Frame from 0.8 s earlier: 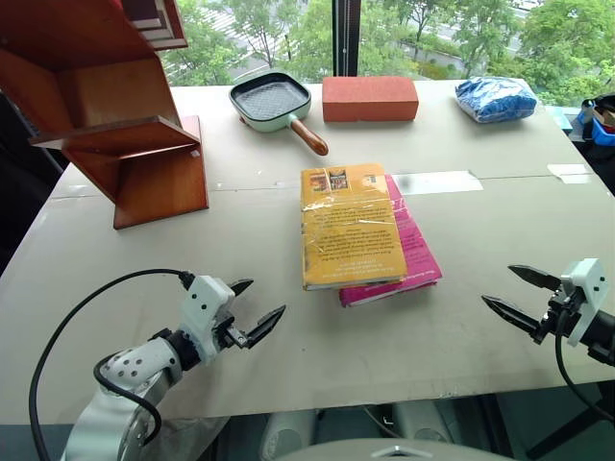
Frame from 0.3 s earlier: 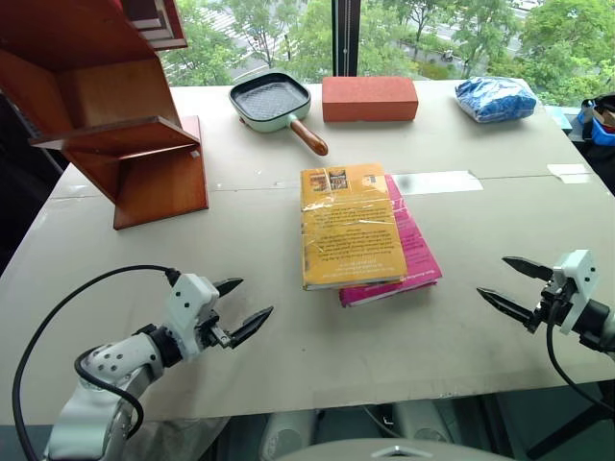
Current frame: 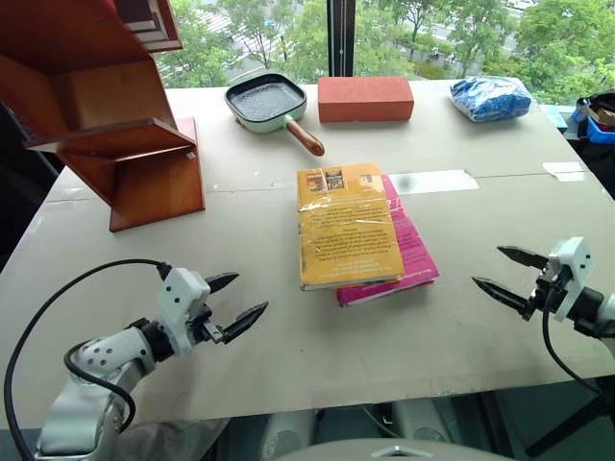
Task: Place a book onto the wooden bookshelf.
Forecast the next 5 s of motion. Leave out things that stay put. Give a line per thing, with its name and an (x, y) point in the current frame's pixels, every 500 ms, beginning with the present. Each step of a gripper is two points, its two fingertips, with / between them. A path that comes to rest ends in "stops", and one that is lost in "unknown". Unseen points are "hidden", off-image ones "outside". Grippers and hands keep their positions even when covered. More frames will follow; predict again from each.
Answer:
yellow book: (347, 226) (349, 227) (344, 227) (332, 229) (332, 229) (337, 229) (300, 179) (257, 115) (217, 86) (194, 60) (133, 84)
wooden bookshelf: (103, 107) (102, 105) (98, 107) (94, 109) (102, 107) (112, 104) (103, 105) (98, 106) (85, 107) (74, 105) (73, 105)
left gripper: (239, 274)/(269, 302) (218, 239)/(235, 274) (219, 234)/(230, 274) (233, 241)/(248, 272) (269, 247)/(280, 257) (309, 252)/(315, 238) (281, 202)/(283, 190) (241, 133)/(240, 118) (203, 100)/(199, 82) (178, 75)/(174, 56) (117, 97)/(113, 79)
right gripper: (497, 247)/(471, 278) (434, 192)/(420, 207) (391, 197)/(388, 203) (386, 203)/(386, 208) (413, 204)/(403, 230) (445, 206)/(423, 256) (446, 166)/(425, 217) (445, 115)/(426, 164) (439, 80)/(423, 127) (438, 80)/(422, 126) (440, 85)/(422, 129)

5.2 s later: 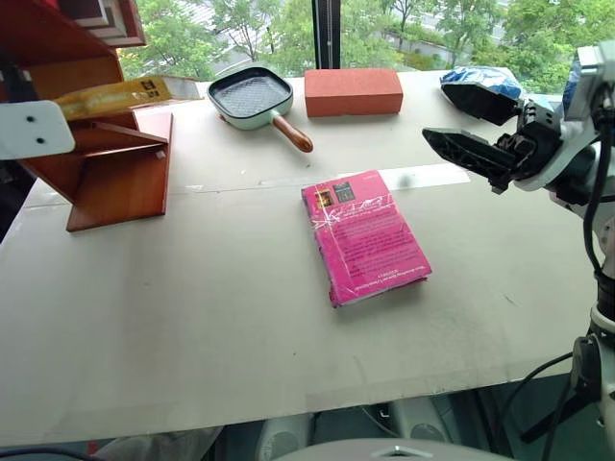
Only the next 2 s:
yellow book: (104, 100) (79, 107) (82, 109) stops
left gripper: (88, 112)/(85, 94) (60, 120)/(56, 100) outside (58, 45)/(110, 117) (251, 240)/(282, 264)
right gripper: (441, 86)/(422, 131) (444, 91)/(424, 135) (445, 90)/(424, 135) (443, 105)/(423, 148) (466, 232)/(444, 269)

